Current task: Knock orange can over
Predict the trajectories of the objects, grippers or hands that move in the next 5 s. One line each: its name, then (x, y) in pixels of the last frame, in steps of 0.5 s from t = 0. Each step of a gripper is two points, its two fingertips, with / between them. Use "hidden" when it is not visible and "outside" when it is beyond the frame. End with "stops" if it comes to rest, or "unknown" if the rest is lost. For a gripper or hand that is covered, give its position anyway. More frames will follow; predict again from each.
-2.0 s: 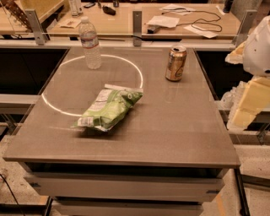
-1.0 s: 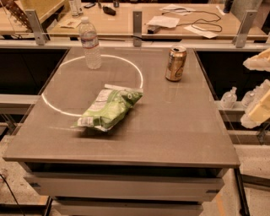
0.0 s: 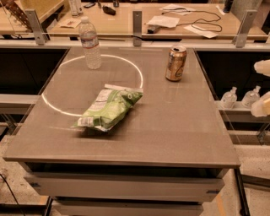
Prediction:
robot gripper: (256, 67)/(253, 111) (250, 71)/(243, 114) (248, 72)/(238, 114) (248, 69)/(236, 108) (248, 64)/(235, 98) (245, 59)/(232, 90) (235, 57)/(225, 86) (227, 49)/(218, 78) (218, 49)/(215, 76) (212, 50)/(214, 76) (209, 49)/(214, 79)

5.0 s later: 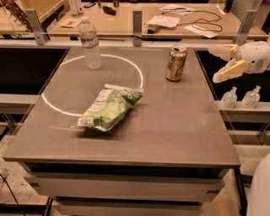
orange can: (176, 63) (176, 63) (176, 63) (176, 63) (176, 63) (176, 63) (176, 63) (172, 65) (171, 64) (176, 58) (180, 58)
robot gripper: (209, 49)/(214, 79) (211, 48)/(210, 78) (210, 47)/(206, 76) (204, 44)/(193, 72) (195, 48)/(181, 75) (187, 51)/(174, 76) (179, 51)/(167, 72) (171, 55)/(164, 68) (170, 54)/(164, 67) (173, 46)/(169, 66) (174, 47)/(175, 69)

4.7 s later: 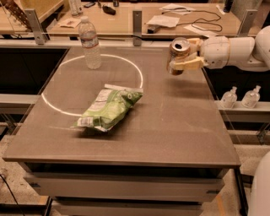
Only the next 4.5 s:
orange can: (178, 56) (181, 58) (184, 60) (183, 64) (183, 73) (186, 82) (185, 91) (183, 97) stops
robot gripper: (175, 44)/(171, 65) (174, 48)/(177, 70) (174, 52)/(183, 76) (173, 56)/(182, 79) (172, 65)/(183, 87) (175, 75)/(188, 95) (173, 86)/(191, 100) (170, 93)/(193, 104) (170, 94)/(194, 103) (170, 95)/(196, 102)

